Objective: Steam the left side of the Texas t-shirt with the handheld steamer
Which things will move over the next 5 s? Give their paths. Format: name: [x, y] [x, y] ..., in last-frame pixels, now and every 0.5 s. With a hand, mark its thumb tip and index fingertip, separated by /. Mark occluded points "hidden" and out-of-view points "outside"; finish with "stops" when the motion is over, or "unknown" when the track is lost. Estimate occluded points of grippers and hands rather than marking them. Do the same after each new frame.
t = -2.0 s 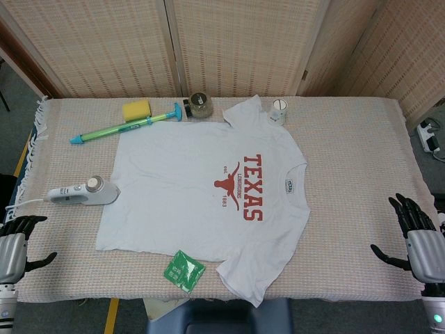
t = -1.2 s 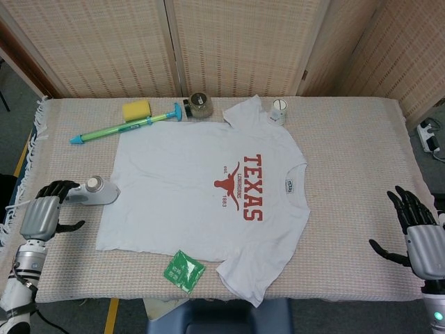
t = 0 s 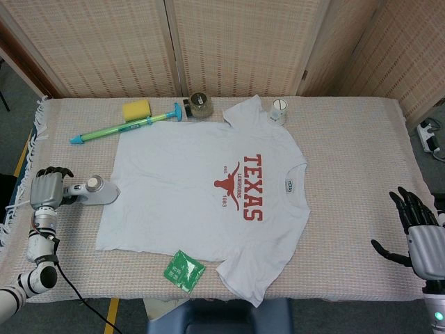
white handheld steamer: [86, 193] [86, 193] [90, 191] [103, 188] [124, 193] [145, 198] [149, 198] [140, 192] [147, 183] [149, 180] [129, 177]
left robot hand: [81, 198]/[73, 176] [81, 197]/[74, 185] [86, 196]/[81, 183] [100, 194]/[96, 180] [119, 199]/[117, 183] [138, 202]/[140, 186] [143, 201]/[146, 186] [135, 195]/[136, 181] [141, 186]/[140, 172] [145, 184]/[144, 170] [125, 182]/[123, 168]
right robot hand: [372, 241]/[390, 192] [370, 241]/[387, 193] [350, 246]/[359, 198] [297, 244]/[288, 208] [252, 236]/[232, 218] [245, 240]/[225, 225] [248, 243]/[228, 228] stops

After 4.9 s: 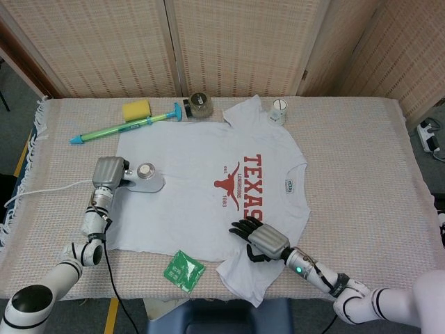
white handheld steamer: [134, 178] [111, 175] [149, 179] [153, 188] [138, 197] [113, 195] [78, 190] [64, 196] [74, 201] stops
left robot hand: [129, 182]/[128, 168] [106, 181]/[102, 167] [143, 182]/[143, 168] [148, 192]/[148, 178] [133, 201]/[134, 186] [108, 199]/[107, 185] [75, 197]/[69, 184] [61, 203]/[54, 190] [69, 206]/[54, 172] [60, 205]/[40, 163] [51, 211]/[38, 180]
right robot hand: [248, 245]/[229, 230] [248, 245]/[228, 231] [250, 244]/[231, 230] [249, 244]/[230, 230] [249, 244]/[230, 229] [257, 238]/[237, 220] [281, 223]/[267, 196] [307, 217]/[296, 186] [316, 212]/[306, 181] [323, 210]/[313, 178] [339, 212]/[331, 179]

